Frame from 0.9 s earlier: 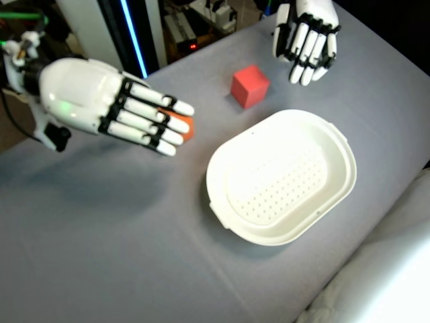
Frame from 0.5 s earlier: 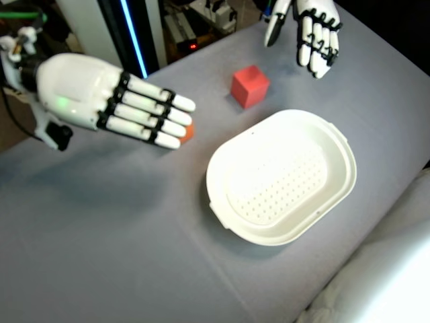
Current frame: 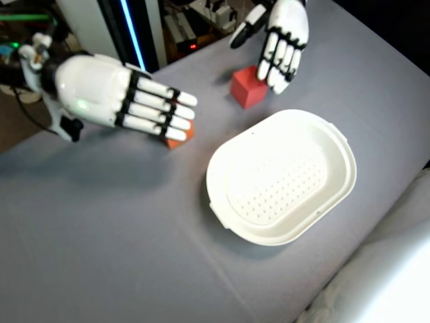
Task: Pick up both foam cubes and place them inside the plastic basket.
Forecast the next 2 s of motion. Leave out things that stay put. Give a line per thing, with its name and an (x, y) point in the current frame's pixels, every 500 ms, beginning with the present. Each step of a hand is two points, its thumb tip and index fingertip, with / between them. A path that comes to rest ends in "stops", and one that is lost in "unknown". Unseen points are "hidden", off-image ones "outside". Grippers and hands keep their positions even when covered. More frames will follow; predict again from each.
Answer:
red foam cube: (250, 86) (250, 85) (255, 75) (295, 108) (306, 133)
orange foam cube: (175, 124) (175, 123) (182, 116) (229, 149) (274, 171)
left robot hand: (152, 79)/(196, 102) (155, 99)/(199, 127) (168, 108)/(202, 125) (214, 140)/(251, 160) (238, 126)/(283, 165)
right robot hand: (232, 46)/(260, 79) (232, 63)/(253, 98) (247, 61)/(256, 92) (280, 98)/(304, 128) (283, 106)/(334, 139)

